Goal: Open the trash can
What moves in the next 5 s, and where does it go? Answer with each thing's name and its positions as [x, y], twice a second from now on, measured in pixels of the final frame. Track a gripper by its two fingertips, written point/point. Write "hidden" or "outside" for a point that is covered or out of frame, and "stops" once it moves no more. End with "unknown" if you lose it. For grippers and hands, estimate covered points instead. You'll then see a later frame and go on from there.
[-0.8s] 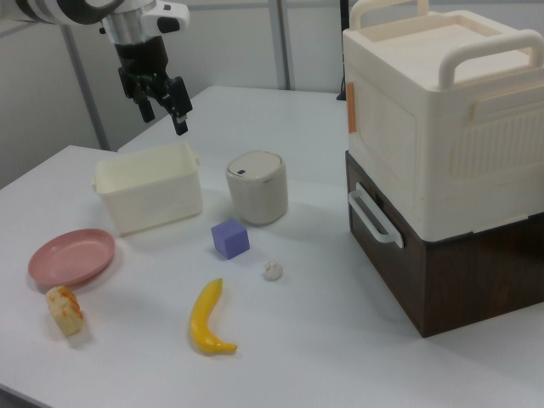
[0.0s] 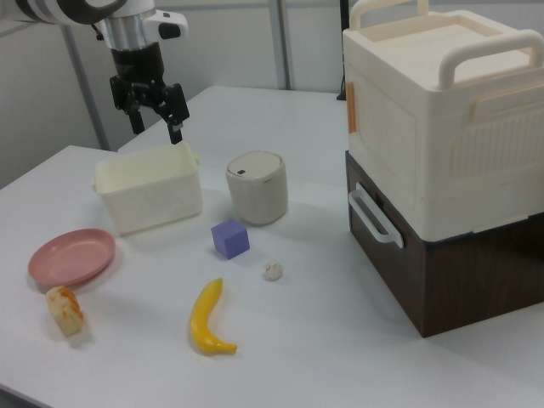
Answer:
black robot gripper: [139, 133]/[177, 143] [141, 129]/[179, 139] [144, 126]/[181, 136] [180, 127]/[202, 135] [218, 129]/[224, 135] [238, 136]/[236, 140] [240, 147]/[239, 151] [241, 151]/[240, 155] [239, 139]/[237, 143] [236, 127]/[234, 131] [223, 127]/[222, 131]

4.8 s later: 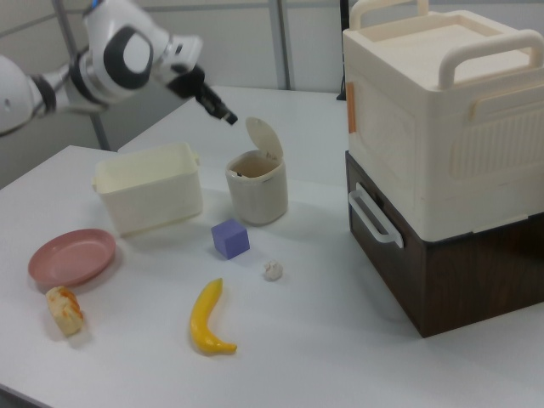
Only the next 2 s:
black robot gripper: [235, 119]/[232, 123] [199, 145]/[200, 148] [171, 155]/[181, 159] [162, 134]/[189, 145] [156, 122]/[194, 137]

